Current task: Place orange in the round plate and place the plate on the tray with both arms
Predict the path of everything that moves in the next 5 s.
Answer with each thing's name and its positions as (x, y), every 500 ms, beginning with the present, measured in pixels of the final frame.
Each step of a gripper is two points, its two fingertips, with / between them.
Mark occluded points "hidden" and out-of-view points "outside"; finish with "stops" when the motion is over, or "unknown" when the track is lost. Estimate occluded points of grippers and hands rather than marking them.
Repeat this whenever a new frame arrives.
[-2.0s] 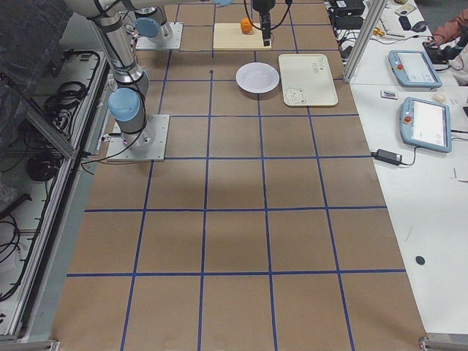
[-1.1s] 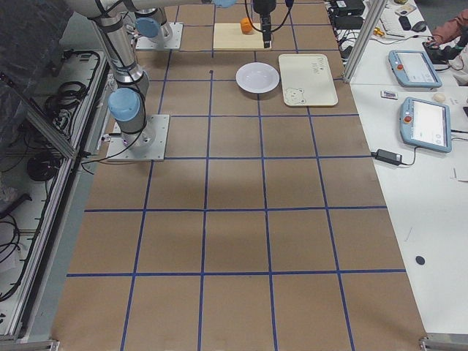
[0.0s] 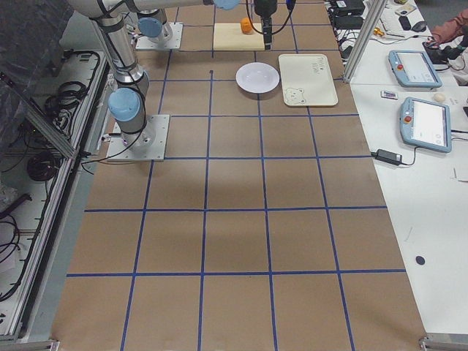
orange: (246, 26) (246, 26) (246, 26) (247, 25) (249, 24) (250, 23) (254, 40) (257, 57) (257, 73) (257, 76) (257, 78)
left gripper: outside outside (249, 23)/(249, 17) (249, 24)/(249, 17) (250, 25)/(250, 18) (251, 26)/(251, 19) (256, 43)/(255, 35) (259, 60)/(258, 53) (261, 72)/(257, 66) (259, 55)/(257, 48) (258, 41)/(257, 34)
right gripper: (268, 50)/(267, 42) (267, 51)/(266, 44) (264, 57)/(263, 49) (264, 59)/(263, 51) stops

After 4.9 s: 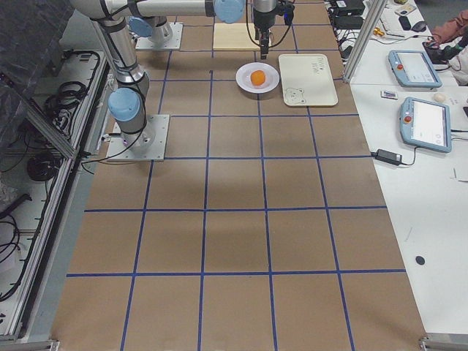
orange: (257, 78) (257, 78) (258, 77) (258, 77) (258, 77) (258, 77) (259, 77) (256, 73) (254, 69) (262, 63) (276, 60)
white round plate: (257, 78) (257, 78) (257, 78) (257, 78) (257, 78) (257, 78) (257, 78) (258, 76) (259, 73) (266, 68) (279, 65)
right gripper: (263, 59)/(263, 51) (263, 75)/(263, 67) (261, 80)/(261, 76) (257, 78)/(257, 79) (253, 76)/(254, 82) (251, 74)/(253, 84) (252, 72)/(253, 83) (253, 72)/(253, 80) (254, 72)/(254, 77) (262, 64)/(262, 69) (276, 62)/(275, 67)

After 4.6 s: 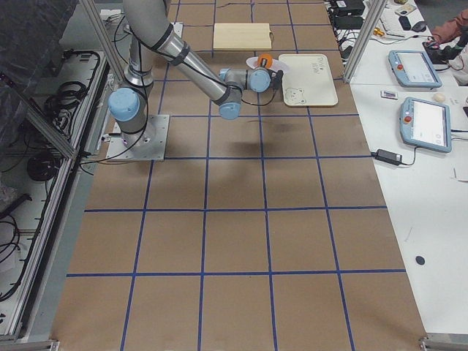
orange: (265, 61) (280, 60) (295, 60) (304, 62) (304, 66) (302, 70) (302, 74) (302, 78) stops
white round plate: (268, 66) (283, 65) (298, 64) (307, 66) (307, 71) (306, 74) stops
right gripper: (264, 62)/(264, 67) (280, 62)/(279, 67) (296, 61)/(295, 66) (306, 63)/(304, 69) (309, 67)/(306, 74) (309, 68)/(305, 76) (306, 74)/(304, 74) (303, 80)/(303, 72) (285, 73)/(285, 65) (279, 69)/(279, 61) (277, 65)/(277, 57)

